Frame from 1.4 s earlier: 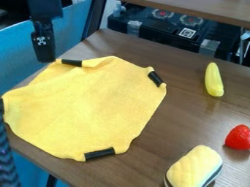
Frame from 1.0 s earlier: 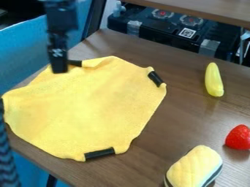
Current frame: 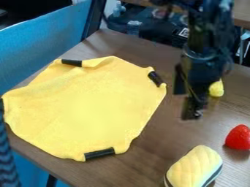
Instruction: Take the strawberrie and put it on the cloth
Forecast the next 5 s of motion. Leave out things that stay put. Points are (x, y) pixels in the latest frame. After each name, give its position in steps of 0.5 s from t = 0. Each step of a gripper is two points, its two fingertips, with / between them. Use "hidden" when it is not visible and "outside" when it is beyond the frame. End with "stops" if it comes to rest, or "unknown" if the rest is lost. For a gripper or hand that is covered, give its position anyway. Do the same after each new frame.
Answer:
red strawberry: (239, 138) (239, 138) (239, 138) (234, 130) (225, 118) (181, 89) (114, 86) (84, 79) (76, 66) (74, 67) (91, 71)
black robot gripper: (191, 118)/(180, 93) (215, 131)/(206, 104) (240, 144)/(233, 115) (246, 142)/(237, 115) (239, 130)/(227, 109) (196, 100)/(184, 85) (126, 96)/(119, 83) (94, 88)/(89, 76) (86, 74)/(81, 64) (84, 75)/(78, 64) (101, 79)/(94, 69)

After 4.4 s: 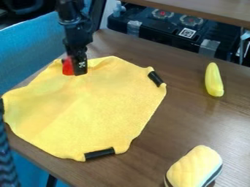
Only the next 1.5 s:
red strawberry: (71, 66) (88, 70) (105, 75) (118, 78)
black robot gripper: (81, 74)/(75, 64) (98, 78)/(91, 68) (115, 83)/(107, 72) (129, 87)/(120, 75)

